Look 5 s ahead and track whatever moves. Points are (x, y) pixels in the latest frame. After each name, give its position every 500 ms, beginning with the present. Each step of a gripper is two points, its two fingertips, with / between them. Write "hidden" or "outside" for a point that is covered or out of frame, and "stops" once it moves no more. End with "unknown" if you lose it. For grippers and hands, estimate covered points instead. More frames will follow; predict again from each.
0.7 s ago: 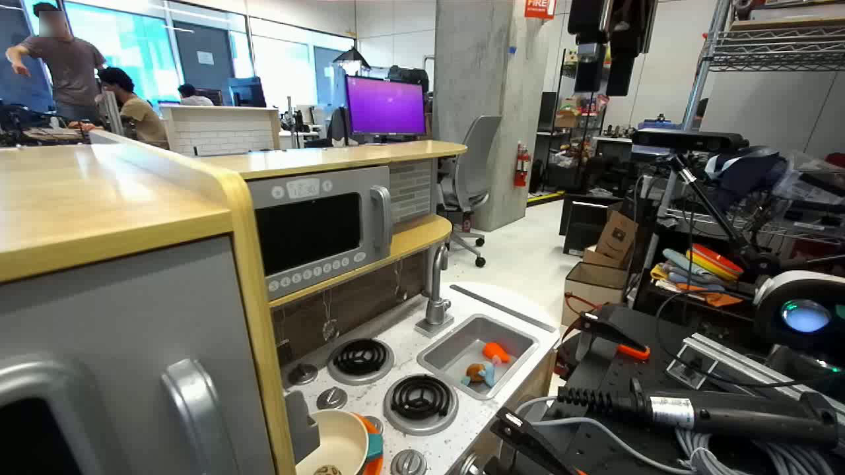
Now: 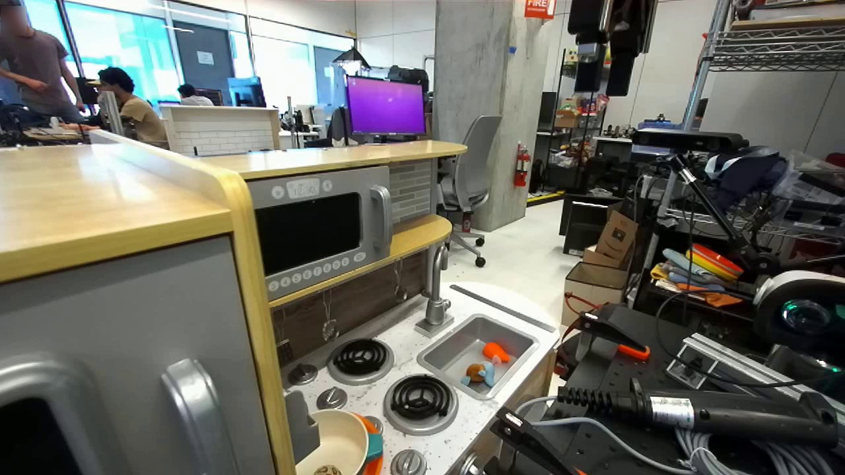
gripper: (616, 95)/(588, 92) (616, 95)/(588, 92) (616, 95)/(588, 92) (613, 94)/(585, 92) (569, 101)/(542, 103) (528, 199)/(505, 210) (490, 255)/(465, 270) (453, 280)/(427, 300) (432, 310)/(406, 335) (410, 343)/(383, 377) (413, 344)/(389, 380)

